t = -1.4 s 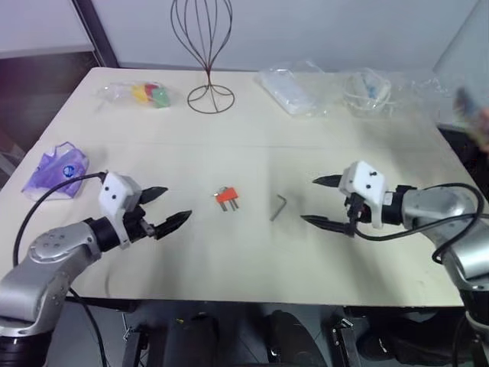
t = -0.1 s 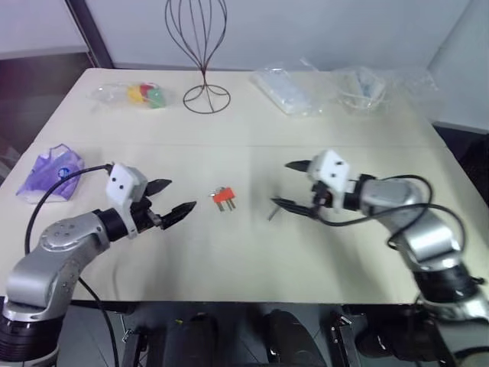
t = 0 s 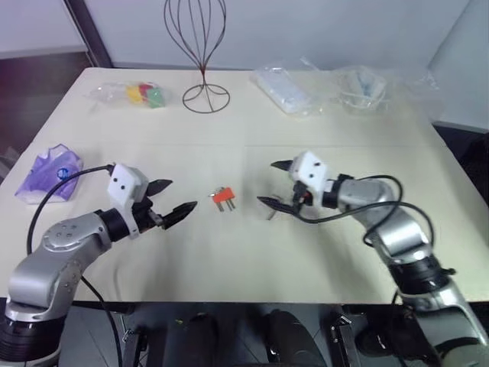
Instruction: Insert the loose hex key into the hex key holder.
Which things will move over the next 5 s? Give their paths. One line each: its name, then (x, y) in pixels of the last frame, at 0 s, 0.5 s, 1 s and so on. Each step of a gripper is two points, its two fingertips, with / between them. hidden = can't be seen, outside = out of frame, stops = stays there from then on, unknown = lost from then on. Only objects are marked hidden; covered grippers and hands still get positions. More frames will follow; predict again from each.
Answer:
orange hex key holder: (223, 197) (217, 199) (210, 200) (211, 196) (219, 185) (230, 163) (228, 150) (226, 150) (230, 151) (229, 150) (220, 154)
left gripper: (173, 180)/(198, 202) (171, 180)/(197, 202) (170, 180)/(196, 201) (170, 178)/(196, 199) (172, 175)/(198, 195) (183, 161)/(206, 181) (213, 138)/(229, 160) (226, 136)/(238, 158) (230, 145)/(238, 154) (229, 146)/(236, 152) (220, 151)/(227, 156)
right gripper: (270, 164)/(256, 197) (250, 171)/(237, 202) (230, 178)/(218, 207) (223, 179)/(213, 204) (226, 174)/(221, 191) (236, 155)/(234, 166) (235, 141)/(237, 154) (234, 142)/(236, 155) (235, 139)/(238, 155) (239, 140)/(240, 168) (267, 162)/(254, 185)

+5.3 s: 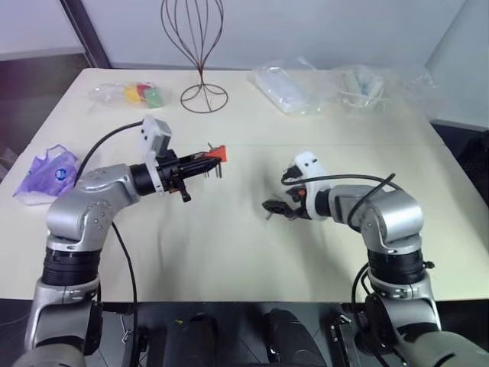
orange hex key holder: (215, 157) (214, 158) (212, 159) (213, 159) (215, 156) (215, 156) (214, 159) (214, 162) (218, 158) (221, 146) (223, 136)
metal hex key: (274, 206) (273, 207) (273, 208) (272, 208) (272, 208) (272, 208) (272, 208) (277, 209) (269, 159) (248, 104) (231, 101)
left gripper: (215, 154)/(222, 159) (214, 155)/(220, 160) (212, 156)/(219, 161) (213, 156)/(219, 161) (215, 153)/(222, 158) (215, 153)/(222, 158) (214, 156)/(221, 161) (214, 158)/(221, 164) (218, 154)/(225, 159) (221, 142)/(228, 147) (223, 132)/(230, 137)
right gripper: (284, 186)/(261, 204) (281, 190)/(264, 205) (278, 194)/(266, 205) (276, 194)/(266, 202) (275, 187)/(262, 193) (273, 189)/(258, 196) (276, 198)/(261, 206) (277, 201)/(269, 206) (270, 149)/(266, 152) (250, 91)/(247, 94) (234, 86)/(230, 89)

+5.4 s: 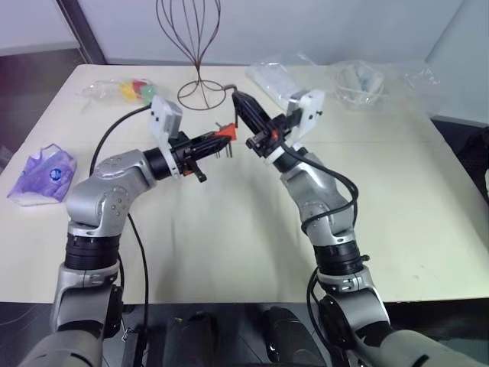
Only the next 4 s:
orange hex key holder: (225, 136) (225, 141) (227, 141) (227, 142) (227, 142) (227, 142) (234, 150) (251, 177) (253, 200)
metal hex key: (235, 105) (231, 93) (228, 106) (229, 109) (231, 110) (231, 130) (239, 151) (256, 179) (258, 201)
left gripper: (225, 133)/(231, 138) (225, 137)/(232, 142) (226, 138)/(233, 143) (226, 138)/(233, 143) (226, 138)/(233, 143) (226, 138)/(233, 143) (233, 147)/(240, 151) (252, 174)/(257, 177) (258, 194)/(263, 198)
right gripper: (236, 90)/(232, 93) (233, 78)/(229, 81) (228, 89)/(225, 93) (230, 93)/(227, 96) (232, 95)/(228, 98) (234, 111)/(222, 119) (270, 137)/(250, 148) (297, 150)/(274, 161) (299, 157)/(275, 167)

